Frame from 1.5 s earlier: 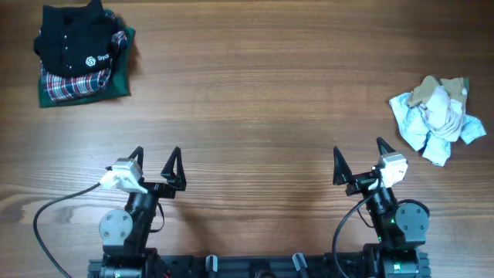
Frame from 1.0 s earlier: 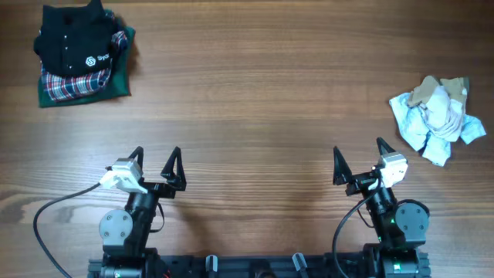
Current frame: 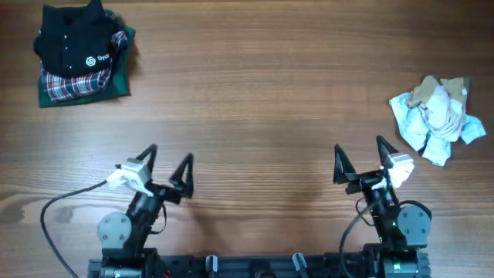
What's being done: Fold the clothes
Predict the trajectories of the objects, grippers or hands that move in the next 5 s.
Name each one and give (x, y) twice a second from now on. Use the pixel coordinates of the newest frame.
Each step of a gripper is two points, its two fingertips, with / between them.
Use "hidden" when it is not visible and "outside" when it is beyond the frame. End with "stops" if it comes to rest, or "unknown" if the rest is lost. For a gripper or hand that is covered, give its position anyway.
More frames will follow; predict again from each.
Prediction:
white shirt with tan sleeves: (441, 103) (441, 103) (441, 103) (441, 103) (441, 103) (369, 86) (290, 107) (279, 107) (274, 117) (256, 112) (247, 110)
robot's left gripper: (156, 146)/(189, 153) (185, 124)/(217, 126) (271, 138)/(300, 151) (262, 142)/(293, 155) (259, 140)/(290, 152) (243, 126)/(275, 132) (237, 106)/(270, 112) (245, 100)/(269, 100) (254, 96)/(254, 96) (244, 79)/(244, 79) (242, 77)/(242, 77)
robot's right gripper: (337, 146)/(375, 137) (331, 103)/(367, 98) (367, 90)/(399, 105) (423, 88)/(450, 107) (431, 110)/(432, 110) (387, 68)/(387, 68) (301, 89)/(302, 89) (282, 91)/(282, 91) (281, 93)/(287, 93) (288, 120)/(305, 116) (247, 129)/(268, 127)

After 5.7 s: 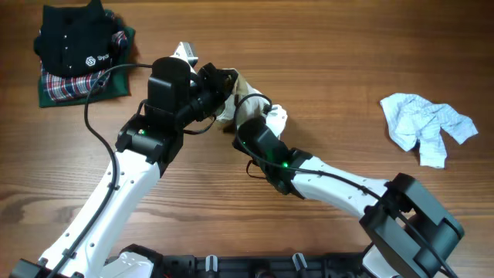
white shirt with tan sleeves: (244, 110) (232, 118) (219, 127) (211, 134) (214, 133) (214, 133) (219, 124) (231, 99) (243, 74) (258, 111) (262, 139)
robot's left gripper: (235, 74)/(235, 74) (207, 81)/(207, 81) (202, 94)/(202, 94) (199, 99)/(199, 99) (198, 98)/(198, 98) (198, 101)/(198, 101) (198, 101)/(198, 101) (197, 101)/(197, 101) (182, 88)/(182, 88) (185, 91)/(185, 91) (194, 132)/(194, 132)
robot's right gripper: (241, 128)/(242, 129) (268, 114)/(268, 114) (292, 104)/(292, 104) (287, 124)/(305, 115) (241, 163)/(256, 151) (231, 161)/(247, 151) (233, 156)/(239, 153) (260, 125)/(261, 125) (300, 80)/(301, 80) (327, 91)/(327, 90) (324, 123)/(325, 123)

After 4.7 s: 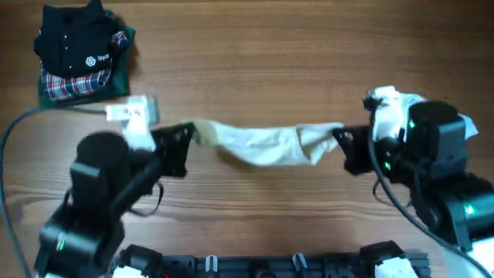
white shirt with tan sleeves: (266, 142) (260, 136) (254, 130) (252, 129) (251, 128) (250, 128) (250, 128) (255, 128) (269, 126) (276, 125) (276, 125)
robot's left gripper: (191, 122)/(191, 122) (209, 112)/(209, 112) (195, 107)/(228, 97) (224, 141)/(258, 133) (244, 147)/(244, 147) (236, 155)/(236, 155) (236, 155)/(236, 155) (236, 155)/(236, 155) (236, 154)/(236, 154) (230, 147)/(233, 146) (243, 143)/(244, 143)
robot's right gripper: (335, 131)/(335, 131) (309, 105)/(309, 105) (315, 75)/(337, 80) (306, 107)/(333, 110) (303, 114)/(304, 114) (310, 89)/(323, 92) (319, 91)/(324, 93) (320, 92)/(320, 92) (350, 81)/(352, 82) (308, 105)/(335, 112) (307, 107)/(335, 110)

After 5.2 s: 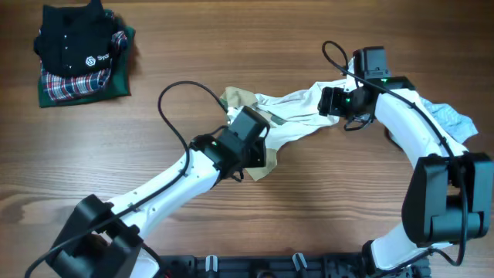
white shirt with tan sleeves: (276, 125) (276, 125) (280, 121) (285, 117) (280, 123) (270, 130) (265, 130) (265, 131) (270, 132) (275, 133) (275, 133)
robot's left gripper: (254, 152)/(256, 152) (271, 169)/(280, 170) (266, 161)/(268, 161) (250, 156)/(250, 156) (232, 116)/(232, 116) (232, 116)/(232, 116) (231, 118)/(231, 118) stops
robot's right gripper: (319, 107)/(348, 112) (312, 107)/(339, 113) (313, 110)/(338, 115) (337, 118)/(337, 118) (345, 117)/(347, 118) (281, 145)/(293, 147) (281, 141)/(292, 144) (271, 138)/(271, 138) (320, 110)/(321, 110) (321, 111)/(323, 111) (294, 133)/(305, 129)

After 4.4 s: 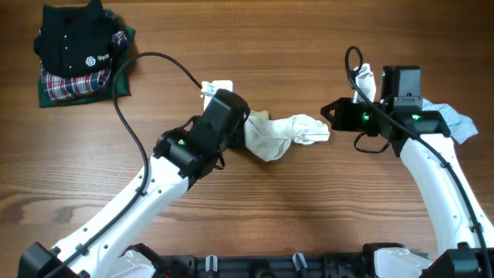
robot's left gripper: (230, 120)/(230, 120) (230, 120)/(230, 120) (230, 120)/(230, 120) (230, 120)/(230, 120) (230, 120)/(230, 120) (226, 118)/(226, 118) (206, 98)/(206, 98) (208, 113)/(208, 113) (228, 115)/(228, 115) (227, 85)/(227, 85) (195, 82)/(229, 73)
robot's right gripper: (322, 111)/(322, 111) (293, 133)/(304, 129) (284, 134)/(297, 136) (300, 124)/(308, 132) (293, 132)/(294, 132) (320, 108)/(320, 108) (342, 95)/(342, 95) (349, 113)/(349, 113) (348, 110)/(348, 110) (332, 82)/(332, 82) (313, 69)/(339, 80)

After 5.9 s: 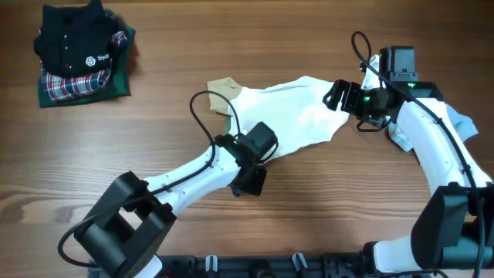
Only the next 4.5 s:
white shirt with tan sleeves: (275, 123) (275, 123) (276, 118) (277, 111) stops
robot's left gripper: (233, 180)/(257, 186) (249, 182)/(250, 182) (256, 139)/(256, 139) (236, 126)/(236, 126) (236, 126)/(236, 126) (234, 129)/(234, 129) (229, 138)/(229, 138) (223, 120)/(223, 120) (200, 114)/(231, 112) (202, 65)/(234, 63)
robot's right gripper: (325, 99)/(356, 111) (325, 101)/(355, 113) (325, 101)/(355, 113) (326, 113)/(351, 124) (311, 133)/(325, 145) (326, 133)/(326, 133) (332, 132)/(332, 133) (327, 114)/(327, 114) (317, 93)/(340, 101) (306, 72)/(329, 71)

